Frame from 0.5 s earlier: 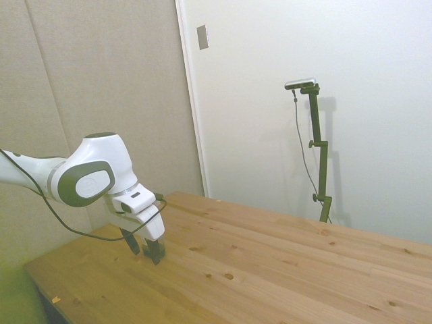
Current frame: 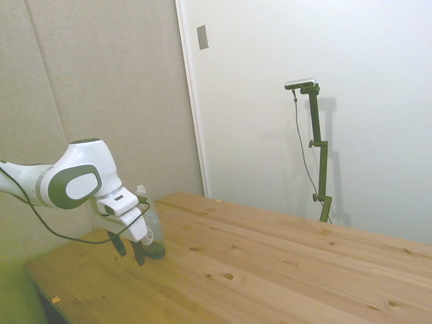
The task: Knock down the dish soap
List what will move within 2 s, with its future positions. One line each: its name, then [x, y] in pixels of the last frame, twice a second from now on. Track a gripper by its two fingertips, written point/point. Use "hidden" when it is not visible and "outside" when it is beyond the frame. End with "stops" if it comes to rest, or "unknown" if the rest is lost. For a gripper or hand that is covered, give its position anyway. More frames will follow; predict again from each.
clear dish soap bottle: [149, 226] [149, 226] [149, 226] [152, 224] [157, 221]
gripper: [143, 262]/[126, 253] [133, 257]/[118, 249] [131, 250]/[122, 245] [138, 234]/[136, 233] [160, 219]/[160, 219]

